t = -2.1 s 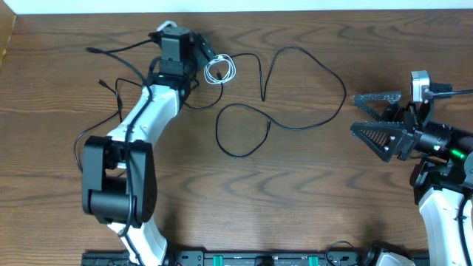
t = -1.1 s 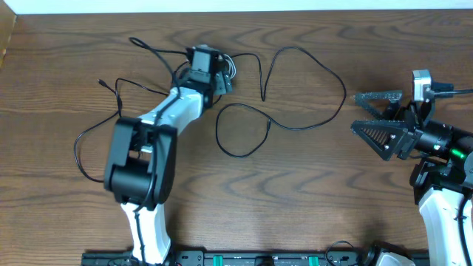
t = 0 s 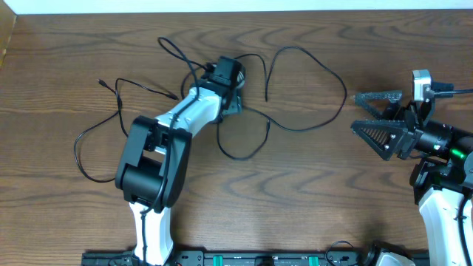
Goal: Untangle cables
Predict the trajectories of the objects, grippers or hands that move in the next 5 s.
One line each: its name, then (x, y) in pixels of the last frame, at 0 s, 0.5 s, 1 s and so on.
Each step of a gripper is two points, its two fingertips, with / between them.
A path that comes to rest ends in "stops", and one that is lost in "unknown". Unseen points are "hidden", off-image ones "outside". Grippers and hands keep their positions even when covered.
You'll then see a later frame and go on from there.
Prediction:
coiled white cable: (230, 76) hidden hidden hidden (248, 112) (247, 113) (246, 112) (252, 107) (238, 86) (243, 97) (243, 99)
long black cable: (264, 101) (270, 113) (275, 122) (275, 122) (275, 122) (275, 122) (275, 122) (275, 121) (272, 119) stops
robot's left gripper: (207, 106)/(232, 105) (235, 139)/(255, 143) (234, 111)/(268, 116) (207, 107)/(240, 103) (208, 115)/(240, 111) (215, 119)/(238, 118) (228, 114)/(232, 114) (238, 108)/(239, 108) (237, 64)/(238, 64) (205, 38)/(206, 38) (192, 69)/(208, 67)

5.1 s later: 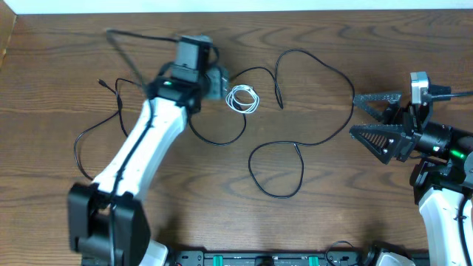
coiled white cable: (242, 99) (242, 99) hidden hidden hidden hidden (228, 84) (221, 65) (178, 45) hidden hidden
robot's left gripper: (191, 77)/(223, 79) (216, 90)/(243, 109) (238, 93)/(258, 118) (240, 101)/(256, 123) (243, 107)/(253, 122) (247, 114)/(248, 116) (239, 99)/(240, 100) (221, 65)/(222, 66) (181, 46)/(182, 46) (98, 61)/(99, 61) (33, 127)/(34, 125)

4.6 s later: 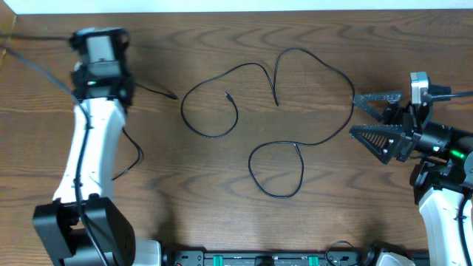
robot's left gripper: (84, 75)/(85, 74) (25, 137)/(25, 136) (11, 161)/(11, 160) (10, 172)/(22, 149) (33, 150)/(54, 121) (64, 106)/(95, 85) (103, 91)/(136, 78) (116, 91)/(149, 80) (125, 89)/(157, 79) stops
robot's right gripper: (352, 130)/(355, 102) (352, 130)/(355, 102) (352, 130)/(355, 102) (352, 129)/(354, 102) (353, 124)/(352, 106) (324, 120)/(322, 110) (258, 121)/(258, 120) (229, 136)/(229, 136) (221, 124)/(221, 124) (222, 136)/(222, 136) (231, 128)/(231, 128)

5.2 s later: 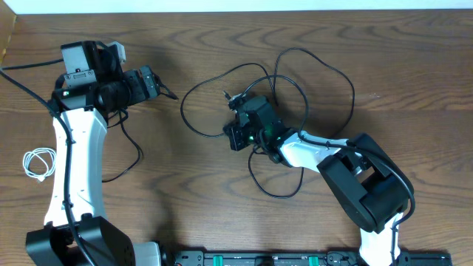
long black cable: (268, 117) (268, 117) (268, 117) (280, 117) (303, 117) (350, 130) (387, 143) (392, 146) stops
robot's left gripper: (126, 90)/(158, 79) (126, 90)/(158, 79) (126, 90)/(158, 79) (126, 90)/(158, 79) (127, 88)/(159, 78) (153, 85)/(186, 79) (186, 85)/(219, 86) (198, 87)/(231, 90) stops
robot's right gripper: (224, 130)/(224, 130) (227, 127)/(227, 127) (231, 127)/(231, 127) (267, 115)/(267, 115) (332, 116)/(332, 116) (402, 137)/(402, 137) (450, 158)/(450, 158) (420, 134)/(420, 134) (365, 158)/(365, 158) (355, 184)/(355, 184) (363, 189)/(363, 189)

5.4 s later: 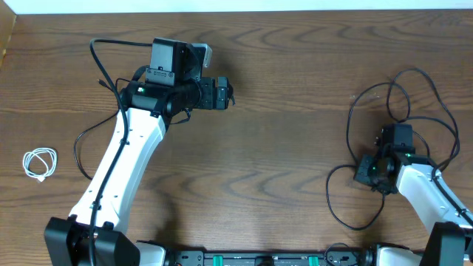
long black cable: (392, 146) (397, 140) (409, 128) (410, 123) (411, 123) (412, 124) (412, 121) (412, 117) (412, 114) stops
robot's right gripper: (366, 176)/(366, 176) (375, 170)/(375, 170) (409, 149)/(409, 149) (416, 124)/(416, 124) (392, 135)/(392, 135) (363, 153)/(363, 153) (372, 181)/(372, 181) (381, 155)/(381, 155) (399, 132)/(399, 132) (432, 142)/(432, 142) (396, 131)/(396, 131)

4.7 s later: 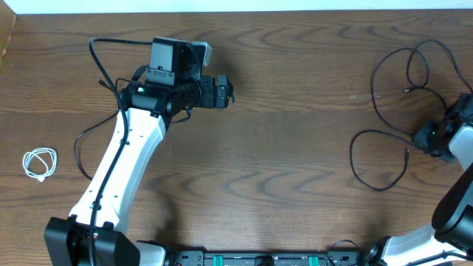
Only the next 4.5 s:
long black cable: (412, 113) (412, 113) (412, 113) (414, 113) (419, 114) (424, 111) stops
robot's right gripper: (428, 142)/(428, 142) (379, 129)/(379, 129) (338, 143)/(338, 143) (353, 146)/(353, 146) (382, 130)/(382, 130) (411, 125)/(411, 125) (403, 138)/(403, 138) (423, 117)/(425, 118) (409, 125)/(431, 133) (392, 151)/(411, 160)

